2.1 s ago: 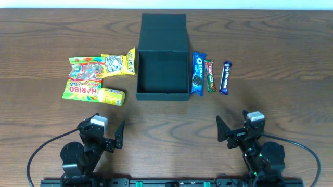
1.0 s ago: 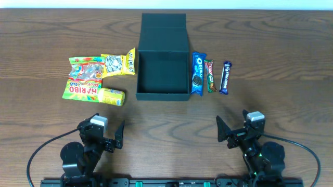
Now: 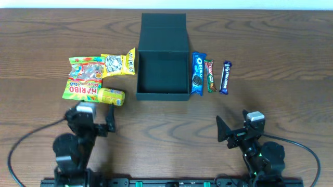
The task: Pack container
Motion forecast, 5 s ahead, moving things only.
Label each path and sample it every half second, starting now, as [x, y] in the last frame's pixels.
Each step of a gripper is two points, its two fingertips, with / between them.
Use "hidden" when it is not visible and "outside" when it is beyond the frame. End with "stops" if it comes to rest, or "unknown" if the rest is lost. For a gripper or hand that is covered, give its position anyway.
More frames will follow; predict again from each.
green Haribo bag: [85, 79] [85, 79] [85, 79] [85, 79] [85, 75] [84, 75] [82, 77] [82, 76] [82, 71] [96, 65] [133, 65]
left gripper: [82, 101]/[112, 104] [72, 70]/[77, 88] [83, 72]/[86, 90] [92, 74]/[94, 91] [87, 75]/[88, 84] [83, 70]/[84, 79] [80, 62]/[81, 78] [89, 71]/[91, 83] [83, 70]/[84, 75] [97, 63]/[99, 67] [135, 62]/[138, 66]

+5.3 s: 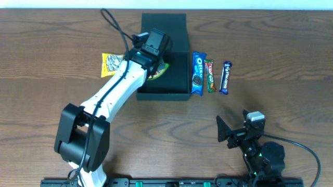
green Haribo bag: [155, 65] [158, 73] [158, 76] stops
blue Oreo pack: [198, 73] [198, 73] [198, 73] [198, 73] [198, 73] [198, 73] [198, 73] [197, 73] [197, 71] [199, 58] [177, 61]
left gripper: [158, 61]/[161, 65] [161, 69]/[164, 73] [151, 55]/[153, 64] [138, 35]/[139, 51] [133, 30]/[134, 48] [135, 33]/[136, 51] [136, 37]/[137, 55] stops
right gripper: [217, 116]/[244, 110] [217, 116]/[244, 110] [218, 114]/[242, 109] [218, 111]/[240, 108] [213, 103]/[232, 101] [204, 91]/[222, 90] [194, 79]/[211, 79] [191, 76]/[205, 76] [192, 75]/[202, 75] [193, 62]/[203, 61] [172, 66]/[183, 65]

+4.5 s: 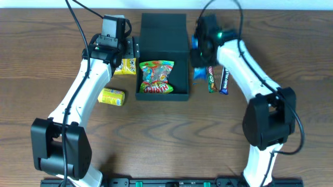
blue Oreo pack: [199, 58] [177, 61] [177, 73] [178, 74] [179, 75] stops
left gripper: [137, 38]/[137, 56] [137, 38]/[137, 56] [137, 38]/[138, 57] [138, 38]/[138, 57] [138, 39]/[138, 58] [137, 42]/[138, 60] [137, 43]/[138, 61] [137, 43]/[138, 61] [135, 43]/[136, 61] [130, 45]/[131, 62] [126, 53]/[127, 62]
right gripper: [193, 62]/[203, 61] [172, 66]/[183, 65] [168, 74]/[186, 74] [173, 65]/[186, 65] [174, 61]/[183, 62] [169, 68]/[174, 67] [171, 66]/[176, 65] [173, 68]/[177, 66] [189, 53]/[194, 53] [213, 48]/[217, 49] [223, 46]/[226, 47]

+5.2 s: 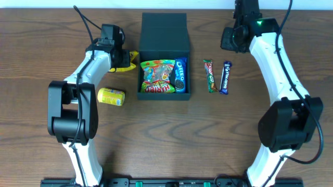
yellow candy bag: [121, 62] [116, 61] [116, 61] [116, 59] [114, 60] [114, 61] [114, 61] [115, 61] [116, 60] [117, 53] [135, 53]
left gripper: [125, 57]/[126, 62] [124, 49]/[125, 59] [123, 46]/[123, 59] [123, 56]/[123, 61] [122, 53]/[123, 61] [124, 48]/[127, 63] [111, 63]/[121, 71] [99, 79]/[114, 80] [103, 72]/[110, 73] [106, 57]/[110, 54] [128, 52]/[132, 48]
right gripper: [223, 46]/[226, 47] [223, 46]/[226, 47] [223, 46]/[226, 47] [223, 46]/[226, 48] [223, 46]/[226, 48] [223, 47]/[226, 48] [222, 47]/[226, 49] [222, 47]/[226, 49] [222, 47]/[226, 49] [222, 47]/[226, 49] [233, 45]/[237, 47]

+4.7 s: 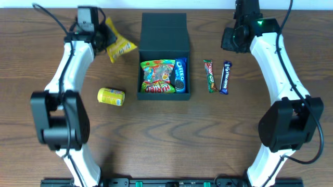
yellow candy bag: [117, 43] [150, 63] [157, 75] [156, 75] stops
left gripper: [108, 43]/[112, 39] [146, 60]/[150, 55] [152, 71]/[157, 66] [156, 56]/[163, 47] [115, 29]/[122, 39] [91, 15]/[98, 37] [93, 21]/[100, 42] [96, 43]/[103, 55] [99, 75]/[107, 72] [102, 101]/[111, 85] [105, 101]/[114, 84]
right gripper: [223, 46]/[227, 48] [241, 44]/[245, 46] [245, 45]/[248, 47] [243, 45]/[247, 47] [190, 64]/[193, 67] [158, 73]/[163, 76] [162, 66]/[166, 70] [174, 58]/[178, 62] [194, 48]/[198, 53] [209, 40]/[213, 46] [209, 40]/[213, 46]

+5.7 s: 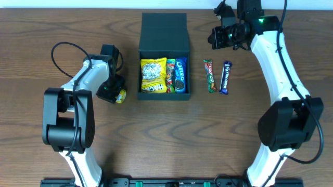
small yellow bottle: [113, 93] [128, 85] [154, 78] [174, 74] [172, 77] stops
left gripper: [108, 101]/[119, 83] [122, 91]/[135, 78] [147, 82]/[162, 76] [166, 74]/[183, 75] [162, 65]/[182, 70] [149, 26]/[155, 42] [126, 15]/[130, 36] stops
right gripper: [209, 40]/[213, 46] [226, 39]/[229, 45] [240, 39]/[243, 45] [251, 40]/[253, 45] [247, 44]/[251, 48] [230, 59]/[238, 63] [221, 75]/[232, 77] [220, 81]/[232, 83] [220, 83]/[231, 85] [220, 84]/[230, 86] [220, 85]/[228, 87]

